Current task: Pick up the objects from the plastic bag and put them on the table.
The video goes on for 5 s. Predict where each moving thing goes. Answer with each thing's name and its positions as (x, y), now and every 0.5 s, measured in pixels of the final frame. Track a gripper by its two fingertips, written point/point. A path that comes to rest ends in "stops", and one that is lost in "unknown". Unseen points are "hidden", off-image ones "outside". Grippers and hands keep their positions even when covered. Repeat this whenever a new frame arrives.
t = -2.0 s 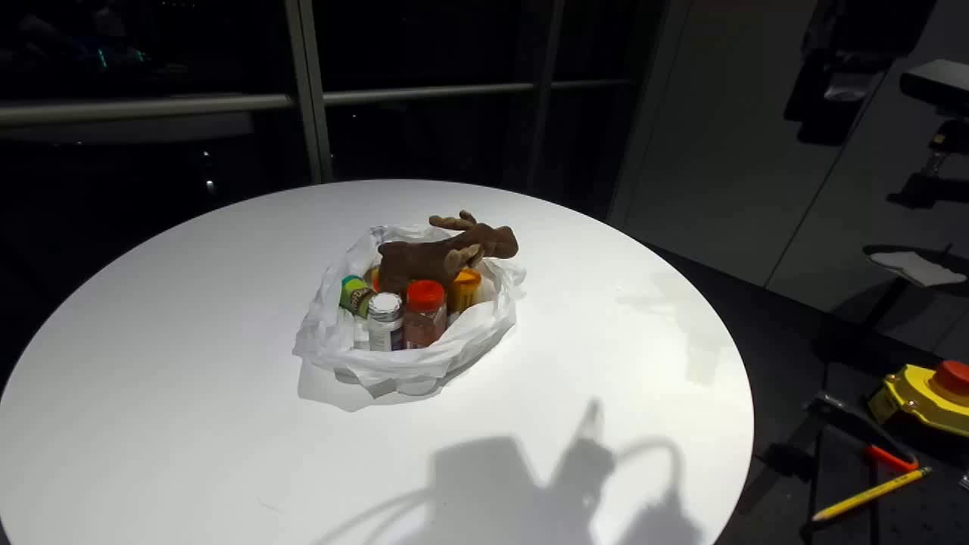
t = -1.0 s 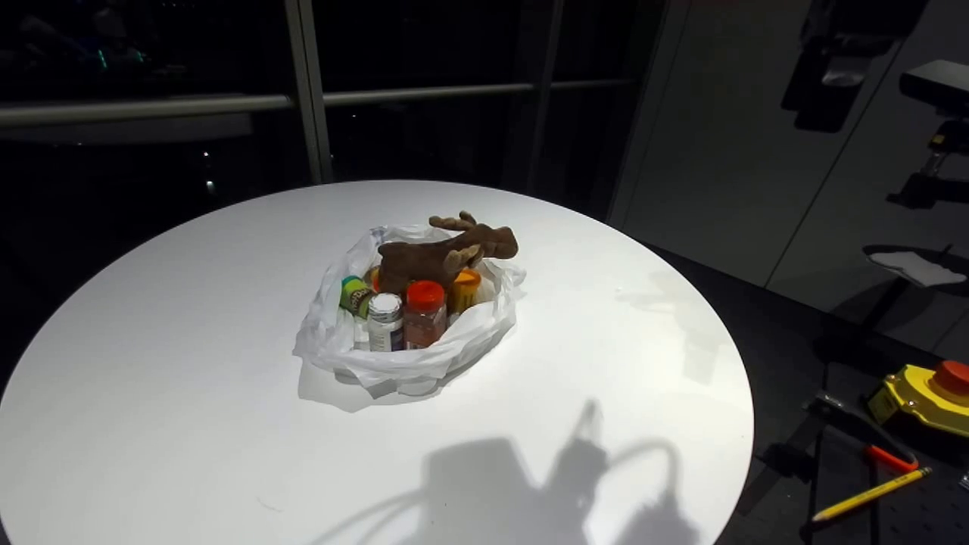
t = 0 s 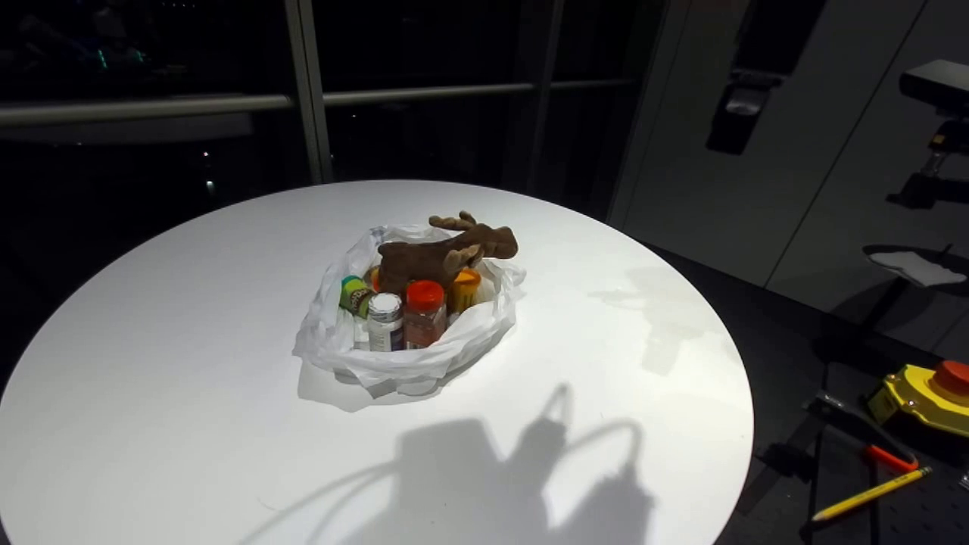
brown plush moose: (444, 259) (444, 259) (444, 259) (445, 260) (446, 260) (449, 260) (445, 250) (509, 162) (520, 192) (518, 219) (530, 197)
gripper: (727, 126)/(727, 148) (564, 173)/(534, 209) (473, 211)/(439, 249) (457, 206)/(424, 243) (474, 211)/(449, 244) (478, 224)/(469, 235) (470, 197)/(466, 199) (510, 85)/(505, 86) (537, 140)/(533, 140) (526, 159)/(523, 158) (557, 147)/(553, 146)

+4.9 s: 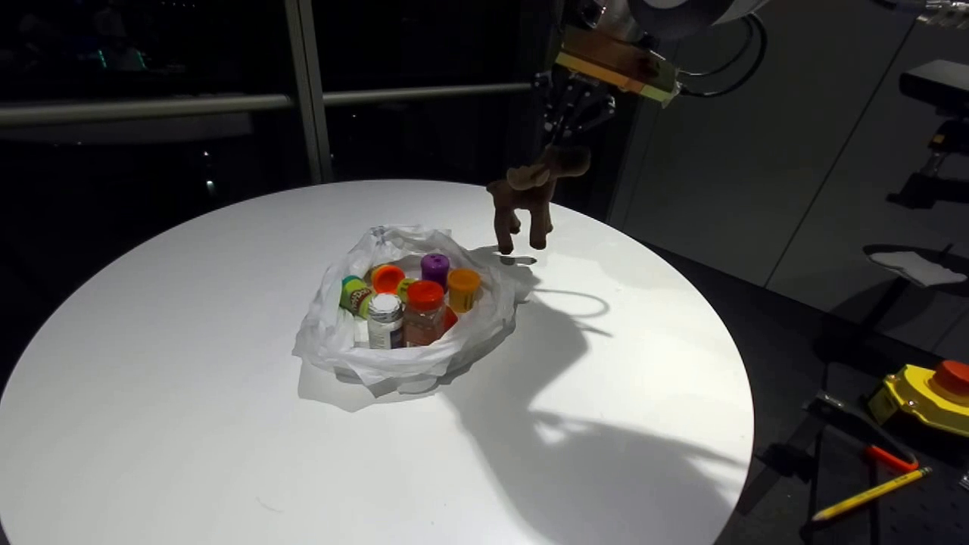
brown plush moose: (531, 191) (528, 216) (531, 225) (536, 227) (542, 229) (562, 230) (588, 255) stops
gripper: (552, 145)/(548, 144) (549, 170)/(545, 169) (550, 181)/(546, 180) (563, 189)/(559, 189) (568, 185)/(564, 185) (586, 167)/(556, 161) (565, 129)/(507, 114) (484, 193)/(411, 182) (482, 250)/(416, 267) (451, 273)/(391, 304) (450, 272)/(403, 312)

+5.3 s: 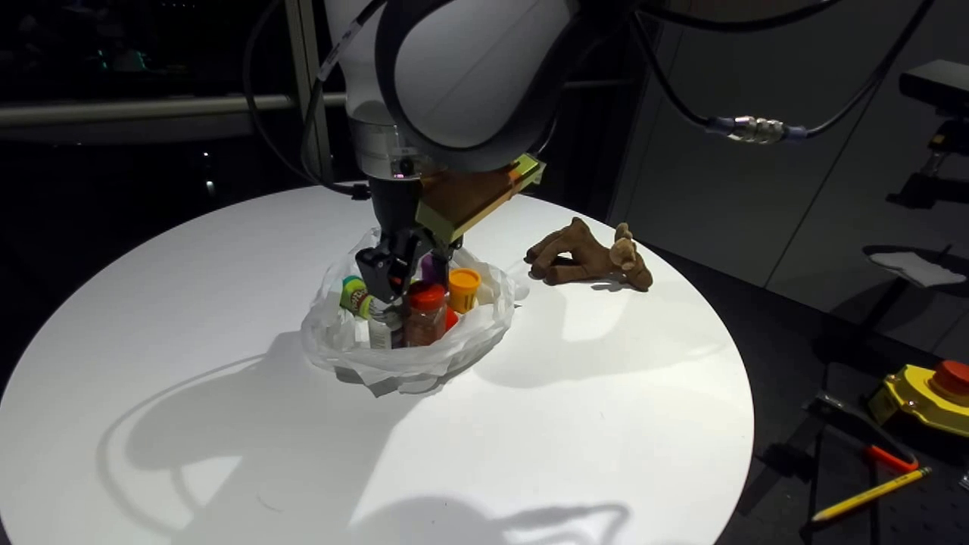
spice jar with red lid: (425, 316) (427, 308) (473, 279) (553, 278) (606, 291) (610, 293) stops
gripper: (440, 280)/(404, 311) (433, 281)/(407, 301) (471, 233)/(443, 245) (583, 251)/(556, 257) (634, 270)/(607, 275) (633, 254)/(585, 260) (551, 220)/(488, 217) (490, 264)/(425, 265) (487, 271)/(425, 275) (487, 275)/(429, 279) (488, 282)/(431, 284)

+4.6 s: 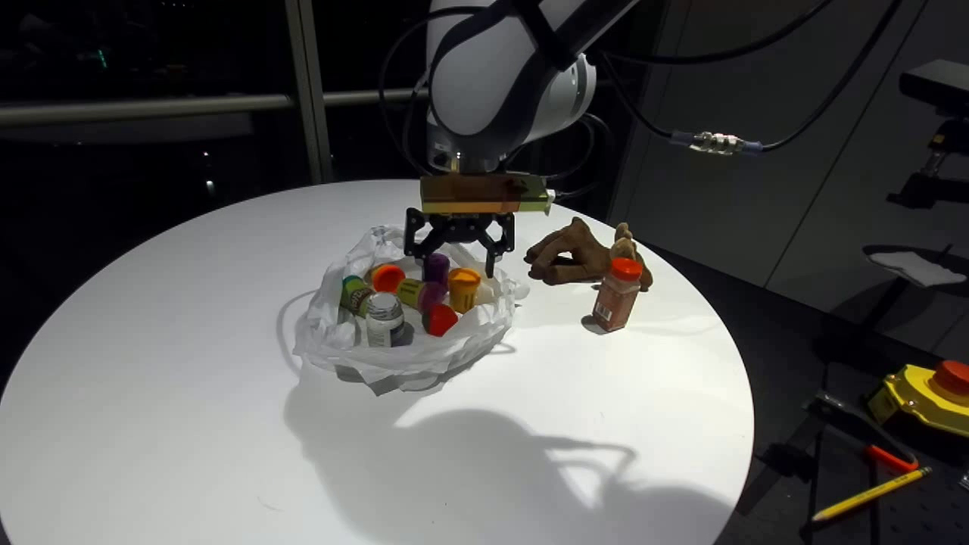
yellow tub with orange lid: (463, 289) (463, 289) (455, 286) (457, 282) (478, 274) (532, 287) (566, 326) (562, 343) stops
gripper: (487, 275)/(429, 279) (486, 283)/(431, 285) (467, 280)/(436, 280) (472, 279)/(441, 279) (481, 269)/(449, 264) (560, 271)/(530, 264) (583, 329)/(553, 327) (583, 334)/(544, 334) (568, 281)/(512, 278) (500, 254)/(448, 279) (453, 273)/(411, 309)

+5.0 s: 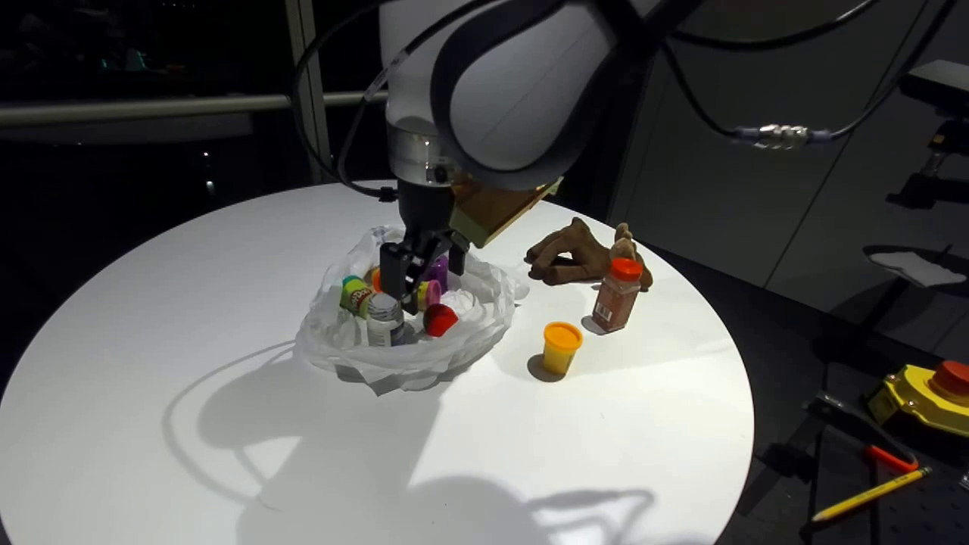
white labeled bottle: (386, 324) (382, 322) (380, 321) (380, 321) (380, 321) (380, 321) (380, 321) (380, 321) (380, 321) (386, 320) (392, 297)
gripper: (453, 273)/(411, 309) (452, 279)/(415, 314) (457, 280)/(420, 315) (443, 269)/(401, 296) (408, 229)/(357, 256) (409, 279)/(357, 316) (405, 298)/(353, 338) (411, 277)/(361, 314) (407, 281)/(354, 314) (398, 295)/(362, 317) (405, 286)/(378, 303)

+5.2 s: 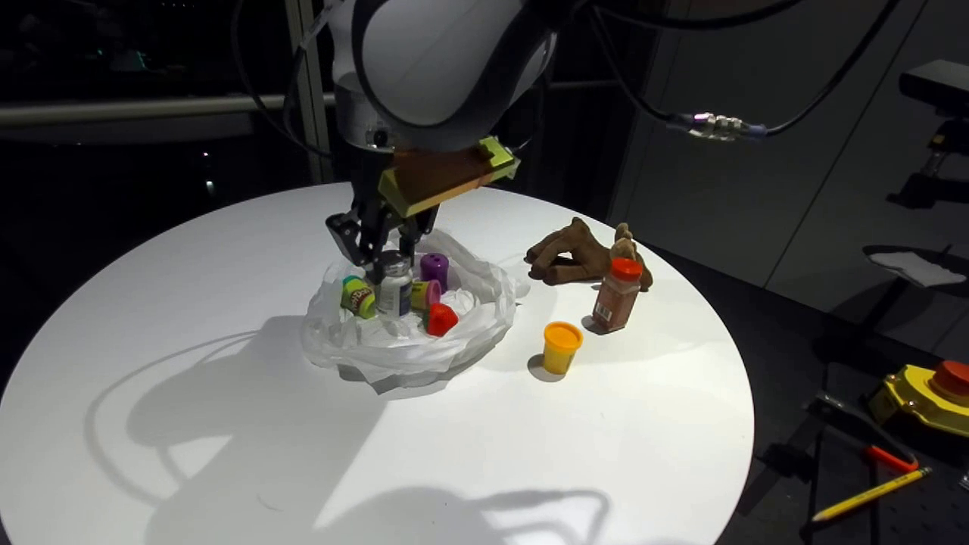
white labeled bottle: (394, 286) (455, 299) (487, 394) (445, 454) (425, 459) (425, 447) stops
gripper: (404, 263)/(376, 279) (458, 244)/(427, 259) (498, 360)/(471, 389) (452, 418)/(420, 456) (435, 416)/(402, 454) (424, 382)/(371, 435) (423, 259)/(351, 290) (453, 276)/(392, 297) (456, 305)/(400, 328) (464, 303)/(413, 326) (455, 311)/(425, 323)

